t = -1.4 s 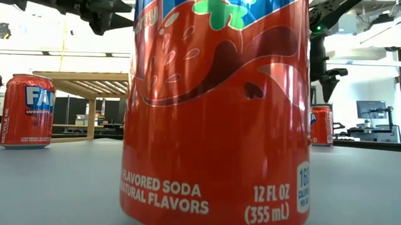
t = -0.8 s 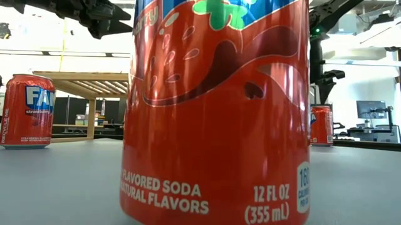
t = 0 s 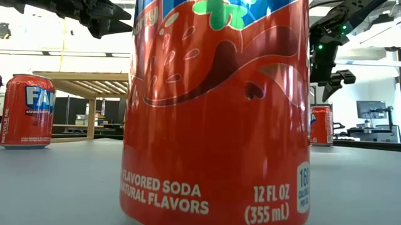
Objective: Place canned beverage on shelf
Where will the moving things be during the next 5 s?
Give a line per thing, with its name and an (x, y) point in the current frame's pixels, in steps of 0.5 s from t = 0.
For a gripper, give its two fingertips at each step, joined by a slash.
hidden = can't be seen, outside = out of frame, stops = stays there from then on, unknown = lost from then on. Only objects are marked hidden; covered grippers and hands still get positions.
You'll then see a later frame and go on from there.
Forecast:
red Fanta strawberry can: (320, 126) (320, 126) (320, 126) (320, 126) (320, 126) (320, 126) (320, 126) (320, 126) (316, 124) (267, 94) (209, 56)
robot's left gripper: (131, 27)/(130, 17) (131, 27)/(129, 18) (131, 27)/(128, 18) (131, 27)/(128, 18) (131, 27)/(128, 18) (131, 28)/(128, 19) (131, 30)/(128, 22) (130, 31)/(128, 22) (130, 32)/(127, 24) stops
robot's right gripper: (298, 103)/(316, 102) (291, 102)/(308, 103) (277, 87)/(292, 92) (274, 81)/(292, 87) (270, 95)/(289, 100) (298, 98)/(322, 94) (302, 114)/(327, 113) (304, 119)/(328, 119) (303, 118)/(321, 118) (274, 80)/(289, 81) (231, 17)/(243, 27)

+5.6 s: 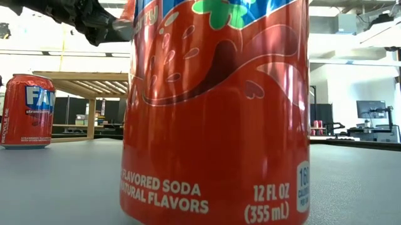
red Fanta strawberry can: (138, 11) (111, 76) (107, 107) (104, 112) stops
robot's left gripper: (128, 39)/(125, 29) (123, 51)/(120, 41) (120, 54)/(120, 44) (120, 55)/(119, 45) (120, 53)/(118, 41) (116, 45)/(102, 25) (117, 59)/(95, 38) (131, 64)/(109, 44) (142, 67)/(123, 51) (147, 74)/(134, 61) (144, 77)/(128, 58)
robot's right gripper: outside/(150, 6) (88, 50)/(107, 63) (95, 85)/(110, 92) (88, 81)/(112, 92) (91, 57)/(114, 71) (156, 3)/(164, 22) (241, 11)/(239, 20) (257, 48)/(257, 48) (258, 59)/(258, 59) stops

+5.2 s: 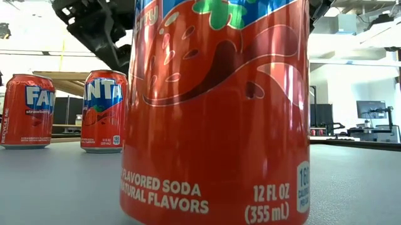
red Fanta strawberry can: (104, 112) (103, 111) (103, 111) (103, 111) (103, 111) (112, 75) (129, 34) (145, 14) hidden hidden hidden
robot's left gripper: (133, 85)/(116, 69) (121, 101)/(100, 88) (118, 107)/(95, 97) (118, 102)/(96, 91) (119, 105)/(98, 94) (119, 87)/(101, 73) (144, 23)/(131, 4) (150, 39)/(147, 32) (160, 52)/(161, 47) (157, 53)/(158, 47) (161, 69)/(161, 63)

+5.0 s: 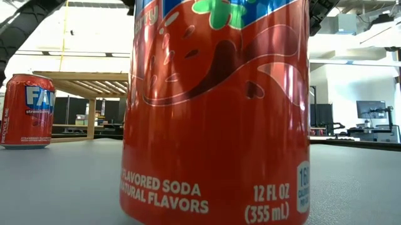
robot's left gripper: (161, 69)/(161, 63) (161, 67)/(161, 60) (162, 67)/(162, 61) (162, 68)/(163, 61) (163, 67)/(164, 62) (162, 68)/(163, 64) (162, 66)/(163, 62) (160, 57)/(161, 54) (151, 41)/(155, 37) outside outside

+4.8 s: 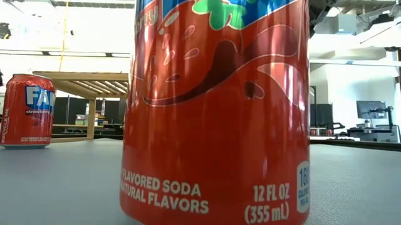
robot's right gripper: (260, 62)/(260, 62) (266, 28)/(264, 33) outside outside outside outside outside outside outside outside outside

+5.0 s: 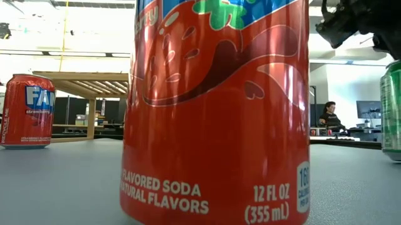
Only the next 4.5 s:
green Sprite can: (400, 111) (377, 109) (375, 109) (371, 109) stops
robot's left gripper: outside outside outside outside outside outside (147, 2)/outside outside stops
robot's right gripper: outside (364, 65)/(382, 80) (358, 65)/(374, 81) (341, 55)/(356, 79) (328, 54)/(331, 81) (282, 26)/(274, 51) (258, 31)/(242, 41) (346, 17)/(306, 39) (381, 46)/(335, 60) (374, 59)/(330, 70)

